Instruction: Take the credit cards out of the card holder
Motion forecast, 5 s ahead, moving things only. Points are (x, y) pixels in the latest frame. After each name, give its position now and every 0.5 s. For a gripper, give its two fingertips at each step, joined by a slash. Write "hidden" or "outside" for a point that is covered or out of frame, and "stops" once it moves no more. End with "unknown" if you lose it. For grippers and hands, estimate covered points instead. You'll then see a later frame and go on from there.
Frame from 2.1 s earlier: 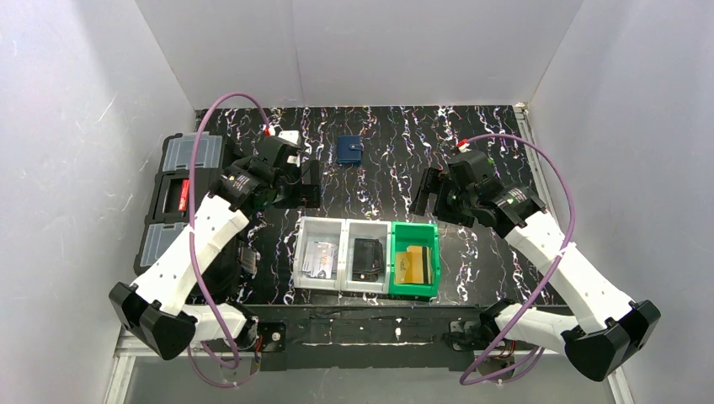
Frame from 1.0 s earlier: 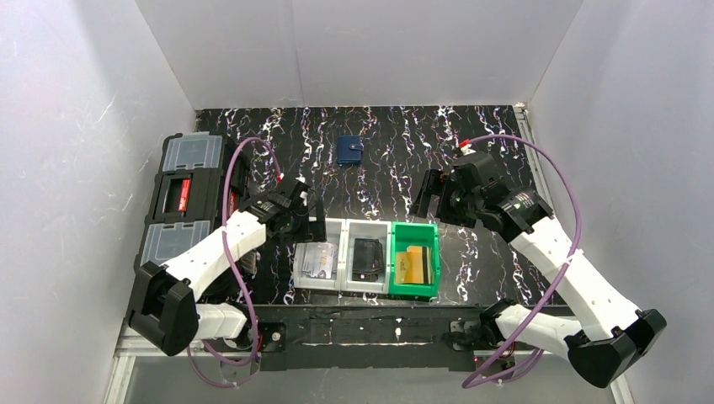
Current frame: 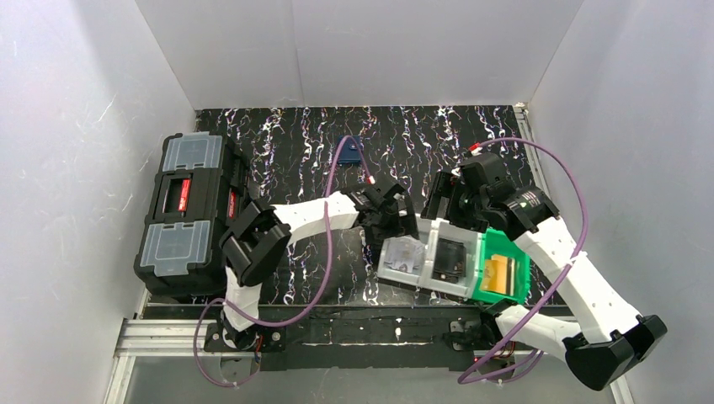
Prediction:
blue card holder: (349, 151) (349, 151) (349, 151) (348, 150) (339, 152) (324, 156) (324, 156) (324, 156) (325, 159) (331, 171) (334, 221)
left gripper: (414, 238)/(408, 200) (355, 200)/(345, 168) (309, 201)/(297, 163) (303, 203)/(291, 163) (305, 190)/(292, 150) (306, 175)/(290, 137) (310, 166)/(304, 139) (311, 160)/(315, 141) (313, 161)/(323, 150) (321, 180)/(328, 171) (318, 214)/(326, 208)
right gripper: (426, 218)/(438, 174) (406, 186)/(418, 145) (363, 148)/(371, 111) (348, 139)/(358, 108) (340, 144)/(354, 116) (334, 164)/(347, 135) (335, 164)/(346, 140) (337, 163)/(343, 146) (341, 165)/(342, 152) (346, 171)/(345, 163) (353, 217)/(347, 212)

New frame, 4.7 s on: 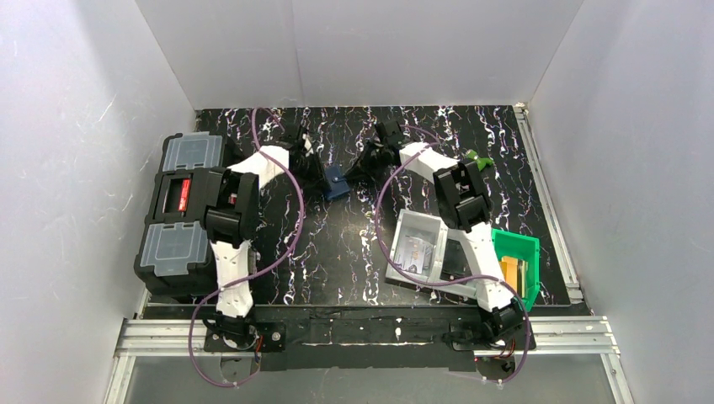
blue card holder: (335, 182) (334, 246) (335, 247) (335, 247) (335, 247) (333, 246) (333, 243) (329, 243) (325, 245) (330, 245) (336, 244)
left gripper: (324, 191)/(329, 184) (312, 230)/(321, 224) (297, 237)/(303, 232) (297, 244)/(303, 239) (301, 247)/(307, 243) (306, 248)/(313, 243) (313, 251)/(320, 245) (309, 239)/(316, 233) (295, 235)/(302, 229) (296, 238)/(303, 232) (305, 244)/(311, 239)
right gripper: (348, 181)/(346, 174) (355, 240)/(347, 235) (349, 238)/(343, 236) (342, 241)/(336, 240) (339, 245)/(333, 244) (339, 242)/(333, 241) (343, 237)/(338, 236) (342, 228)/(337, 227) (330, 226)/(324, 223) (358, 230)/(353, 228) (370, 232)/(365, 231)

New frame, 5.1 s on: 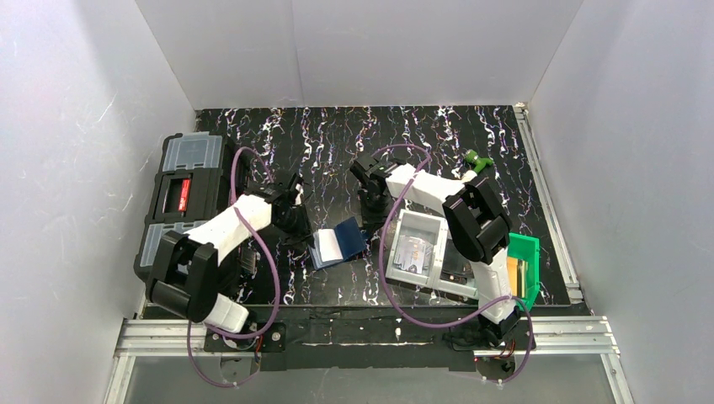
left gripper: (308, 246)/(314, 241) (317, 244)/(322, 241) (328, 242)/(335, 239) (337, 239)/(344, 237) (348, 235)/(357, 231) (351, 240)/(366, 231) (349, 237)/(364, 228) (345, 223)/(360, 216) (352, 214)/(362, 208) (348, 210)/(358, 203) (317, 200)/(326, 192)
right gripper: (371, 232)/(366, 231) (371, 232)/(366, 231) (368, 228)/(363, 227) (372, 218)/(366, 217) (378, 225)/(371, 223) (381, 226)/(374, 225) (382, 231)/(375, 229) (376, 227)/(370, 226) (372, 232)/(365, 231) (363, 236)/(356, 235) (342, 241)/(333, 240)

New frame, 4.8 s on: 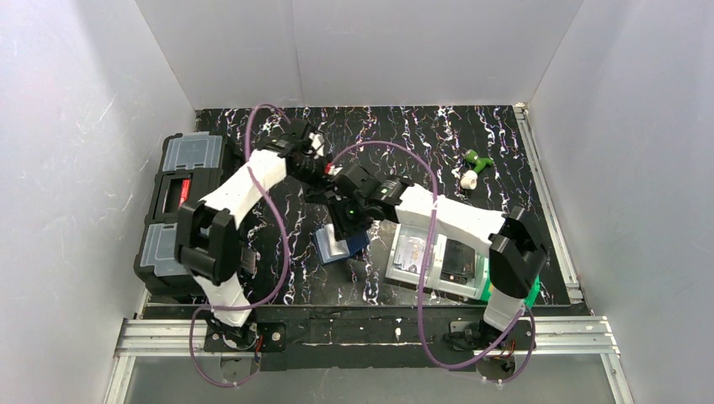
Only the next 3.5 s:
blue card holder: (341, 241) (341, 242) (340, 242) (328, 247) (317, 253) (319, 254) stops
left gripper: (327, 196)/(337, 187) (296, 209)/(305, 200) (294, 220)/(303, 213) (296, 234)/(305, 229) (301, 247)/(310, 242) (313, 250)/(321, 246) (321, 241)/(329, 237) (325, 238)/(333, 234)
right gripper: (345, 240)/(337, 239) (335, 243)/(326, 242) (338, 245)/(330, 244) (335, 248)/(328, 248) (330, 250)/(324, 251) (335, 248)/(329, 249) (341, 239)/(335, 239) (340, 248)/(334, 249)

